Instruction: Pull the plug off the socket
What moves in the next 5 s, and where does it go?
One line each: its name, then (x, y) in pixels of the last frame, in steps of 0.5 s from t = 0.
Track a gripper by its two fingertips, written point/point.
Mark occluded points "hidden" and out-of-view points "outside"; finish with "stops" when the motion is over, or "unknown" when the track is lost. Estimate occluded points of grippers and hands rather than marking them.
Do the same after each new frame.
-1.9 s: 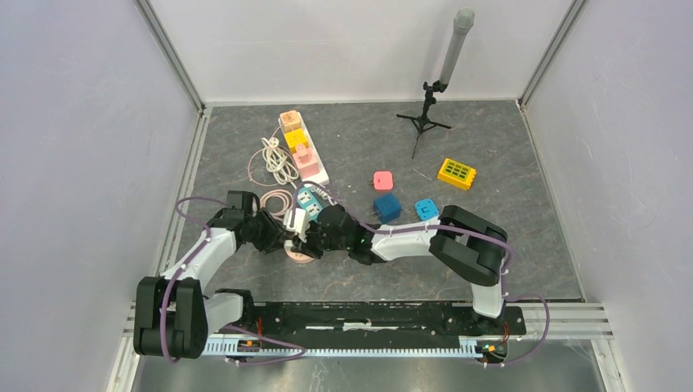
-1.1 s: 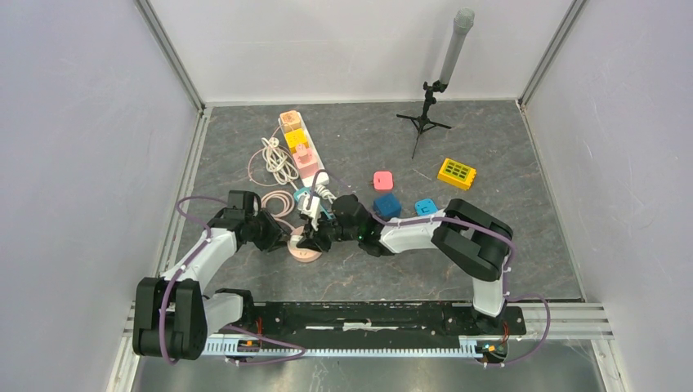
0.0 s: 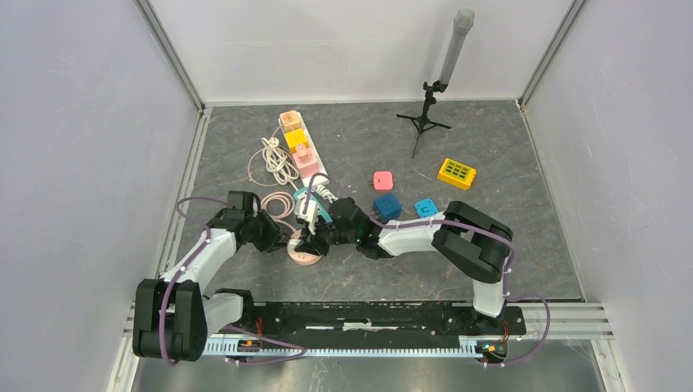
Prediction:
white plug adapter: (297, 244) (299, 241) (302, 236) (300, 236) (297, 237) (294, 240) (291, 233) (285, 229) (289, 229) (295, 230) (294, 230)
round pink socket: (305, 248) (307, 247) (309, 244) (308, 244) (306, 246) (303, 248) (298, 241) (293, 237) (295, 236) stops
robot's left gripper: (287, 243)/(291, 239) (289, 242)/(293, 238) (291, 240)/(294, 236) (291, 239)/(294, 235) (289, 238)/(292, 235) (277, 243)/(288, 233) (255, 229)/(269, 216) (280, 253)/(289, 244) stops
robot's right gripper: (295, 248)/(295, 245) (297, 245)/(297, 242) (298, 243)/(298, 240) (296, 242)/(297, 239) (294, 240)/(295, 237) (292, 242)/(293, 240) (288, 231)/(290, 229) (283, 228)/(285, 226) (285, 229)/(287, 228) stops

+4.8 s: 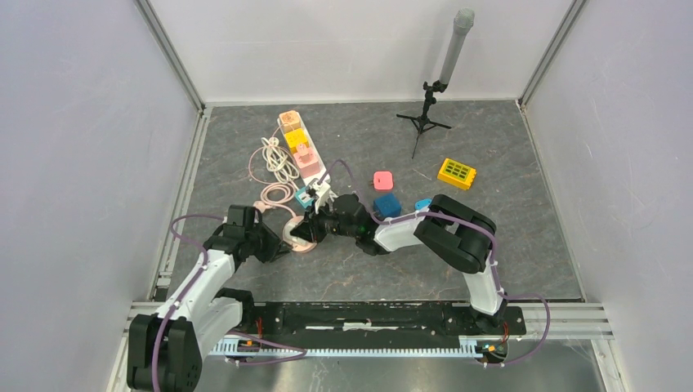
white plug adapter: (296, 228) (291, 233) (286, 224) (296, 204) (362, 185) (419, 221) (419, 235) (423, 238) stops
robot's left gripper: (287, 250)/(290, 247) (279, 249)/(282, 244) (281, 245)/(283, 242) (278, 248)/(284, 241) (264, 220)/(287, 202) (267, 225)/(292, 213) (270, 226)/(294, 215) (270, 226)/(294, 215) (266, 225)/(291, 213) (259, 211)/(285, 198) (256, 211)/(282, 199)
robot's right gripper: (291, 231)/(293, 229) (286, 233)/(287, 232) (278, 221)/(279, 220) (290, 200)/(292, 198) (364, 177)/(367, 176) (416, 218)/(419, 218) (415, 230)/(420, 232) (425, 231)/(443, 237) (425, 216)/(449, 217) (355, 178)/(379, 168) (300, 153)/(323, 141)

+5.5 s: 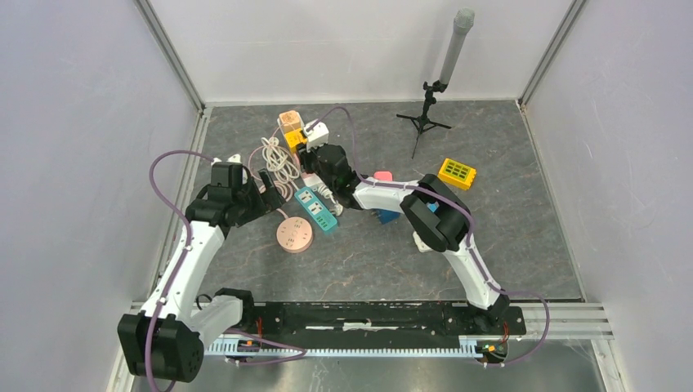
long white power strip: (304, 152) (309, 158) (320, 170) stops
small pink corded charger: hidden hidden hidden hidden hidden hidden hidden (324, 132) hidden (386, 273) (385, 270)
pink cube adapter: (305, 161) (312, 168) (326, 179) (329, 181) stops
yellow cube adapter: (297, 141) (302, 147) (315, 157) stops
tan cube adapter: (290, 121) (293, 127) (305, 137) stops
robot's left gripper: (258, 213)/(284, 200) (273, 204)/(295, 189) (306, 192)/(317, 181) (315, 185)/(321, 178) (317, 184)/(321, 178) (317, 182)/(321, 177) (319, 182)/(322, 178) (319, 181)/(323, 176) (295, 187)/(307, 174) (286, 209)/(304, 194) (284, 214)/(303, 197)
robot's right gripper: (298, 150)/(307, 145) (317, 161)/(324, 158) (323, 169)/(331, 166) (322, 170)/(329, 167) (322, 170)/(329, 167) (324, 170)/(330, 166) (325, 166)/(331, 163) (321, 134)/(328, 131) (321, 159)/(328, 155) (362, 252)/(367, 247) (377, 274)/(389, 263)

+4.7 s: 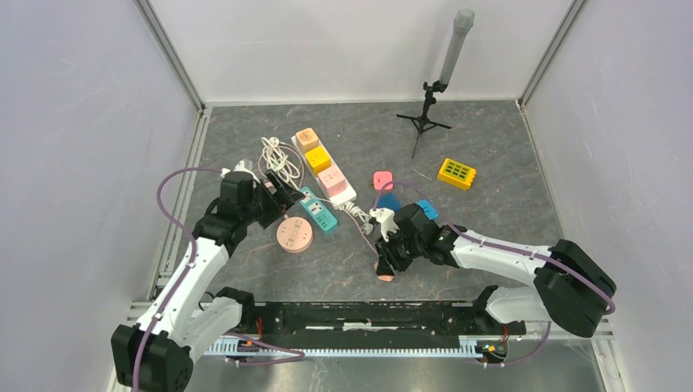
pink cube adapter: (332, 180) (332, 180) (332, 180) (331, 180) (329, 180) (330, 179) (332, 178) (335, 175) (336, 173) (335, 174) (342, 140)
robot's left gripper: (284, 210)/(303, 195) (283, 214)/(303, 198) (279, 212)/(300, 195) (279, 209)/(299, 191) (297, 175)/(312, 158) (313, 168)/(318, 161) stops
robot's right gripper: (377, 272)/(381, 267) (375, 272)/(391, 256) (350, 211)/(372, 193) (322, 181)/(346, 166) (320, 181)/(337, 170) (323, 179)/(339, 169) (325, 180)/(339, 171) (325, 179)/(340, 170) (325, 179)/(340, 169) (324, 179)/(338, 168) (331, 137)/(348, 128)

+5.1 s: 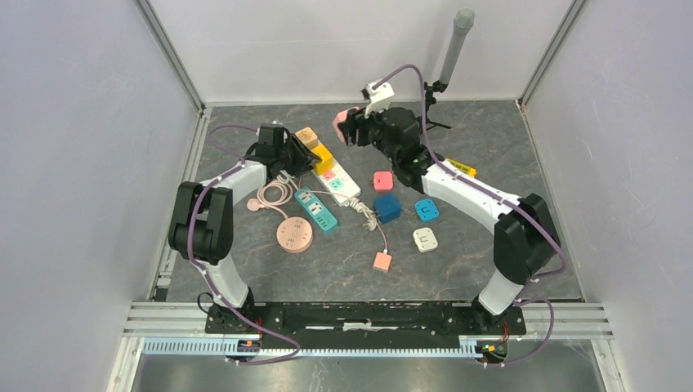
pink cube adapter: (345, 126) (370, 143) (366, 156) (380, 156) stops
tan cube adapter: (306, 139) (306, 139) (306, 139) (306, 139) (306, 139) (306, 139) (308, 139) (314, 143) stops
robot's left gripper: (313, 167)/(321, 160) (304, 177)/(323, 161) (273, 154)/(299, 139) (260, 160)/(288, 146) (257, 170)/(285, 156) (257, 179)/(285, 165) (267, 178)/(293, 164) (284, 175)/(306, 158) (302, 158)/(320, 142) (312, 153)/(320, 145) (310, 152)/(318, 144)
robot's right gripper: (342, 123)/(360, 116) (365, 143)/(379, 142) (361, 152)/(374, 151) (367, 149)/(388, 147) (327, 155)/(349, 142) (311, 162)/(331, 150) (312, 163)/(326, 153) (324, 172)/(339, 162) stops

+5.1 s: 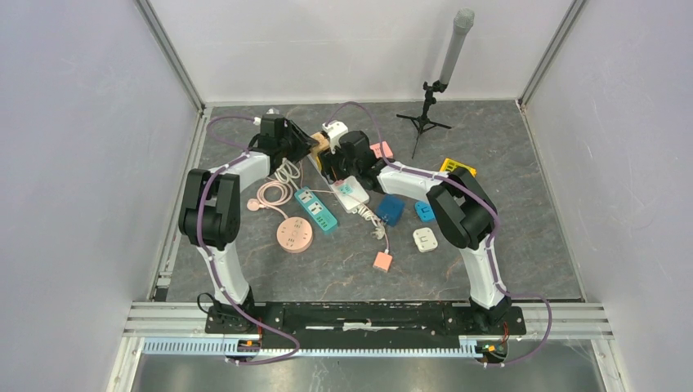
yellow cube adapter: (328, 162) (331, 167) (330, 166) (328, 163) (329, 161) (325, 161) (384, 152) (414, 168) (418, 172) (418, 166) (418, 162)
robot's left gripper: (310, 152)/(318, 144) (312, 158)/(319, 152) (312, 158)/(316, 153) (309, 156)/(313, 151) (310, 156)/(313, 152) (311, 156)/(314, 153) (306, 161)/(315, 151) (287, 153)/(307, 137) (257, 143)/(281, 126) (260, 146)/(281, 128) (297, 143)/(322, 130)
robot's right gripper: (323, 172)/(338, 163) (328, 177)/(342, 167) (326, 175)/(341, 166) (320, 169)/(340, 156) (321, 166)/(336, 157) (314, 167)/(328, 157) (372, 139)/(391, 134) (409, 170)/(425, 169) (411, 170)/(428, 172) (412, 164)/(435, 166) (362, 178)/(382, 173)

